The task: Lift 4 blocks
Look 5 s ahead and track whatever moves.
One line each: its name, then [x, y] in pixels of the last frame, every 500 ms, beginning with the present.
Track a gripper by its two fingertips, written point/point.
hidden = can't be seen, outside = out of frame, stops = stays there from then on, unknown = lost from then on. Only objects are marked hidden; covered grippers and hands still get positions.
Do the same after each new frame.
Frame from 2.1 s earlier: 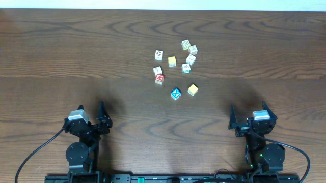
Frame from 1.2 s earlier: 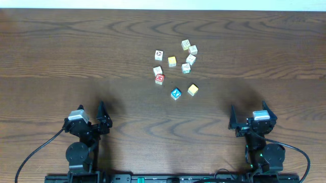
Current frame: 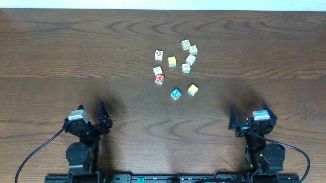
robot's right gripper: [232, 105]/[261, 102] [232, 105]/[261, 102] [236, 104]/[265, 102] [226, 107]/[254, 101] [209, 121]/[230, 106] [221, 107]/[247, 97] [217, 93]/[242, 86] [208, 88]/[231, 79] [197, 84]/[216, 77] [187, 89]/[204, 80] [188, 92]/[203, 83]

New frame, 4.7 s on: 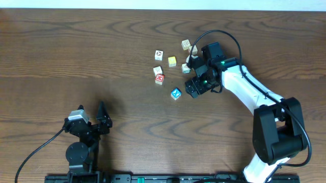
robot's right gripper: [187, 91]/[203, 82] [188, 92]/[203, 83] [188, 92]/[201, 82] [189, 95]/[200, 86] [191, 92]/[198, 86] [194, 85]/[200, 83] [197, 88]/[202, 86] [205, 89]/[212, 88] [195, 112]/[201, 111] [187, 119]/[193, 120] [188, 112]/[195, 113]

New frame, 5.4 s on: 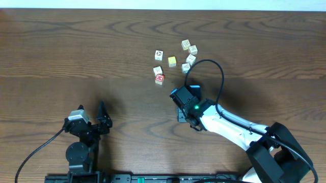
robot's right gripper: [183, 112]/[198, 111] [175, 113]/[197, 104] [171, 96]/[192, 84] [170, 104]/[184, 94] [170, 99]/[179, 92] [173, 96]/[178, 92] [174, 96]/[179, 93] [189, 86]/[195, 83] [214, 96]/[220, 95] [207, 112]/[212, 112] [199, 112]/[205, 111]

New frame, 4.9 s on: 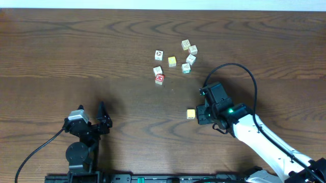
robot's right gripper: [200, 112]/[205, 112] [198, 113]/[204, 113] [197, 112]/[203, 112] [196, 113]/[204, 113] [195, 111]/[205, 110] [195, 106]/[206, 106] [203, 104]/[203, 104] [206, 108]/[206, 108] [216, 111]/[216, 111] [215, 117]/[215, 117] [209, 118]/[209, 118]

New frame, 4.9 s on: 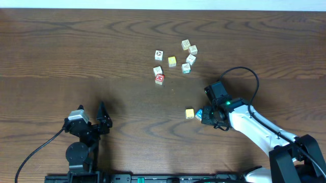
robot's right gripper: [210, 119]/[210, 119] [205, 113]/[205, 113] [205, 110]/[205, 110] [201, 111]/[201, 111] [200, 112]/[200, 112] [200, 113]/[200, 113] [204, 96]/[211, 97] [187, 68]/[204, 65] [181, 62]/[193, 59] [183, 67]/[191, 65] [183, 68]/[188, 67]

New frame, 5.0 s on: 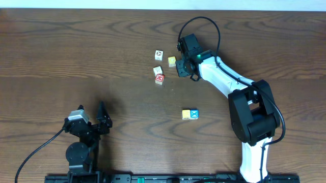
robot's right gripper: [183, 68]/[188, 67] [185, 68]/[189, 67] [203, 69]/[208, 68] [216, 90]/[222, 89] [209, 110]/[214, 110] [206, 112]/[211, 112] [202, 111]/[207, 111] stops

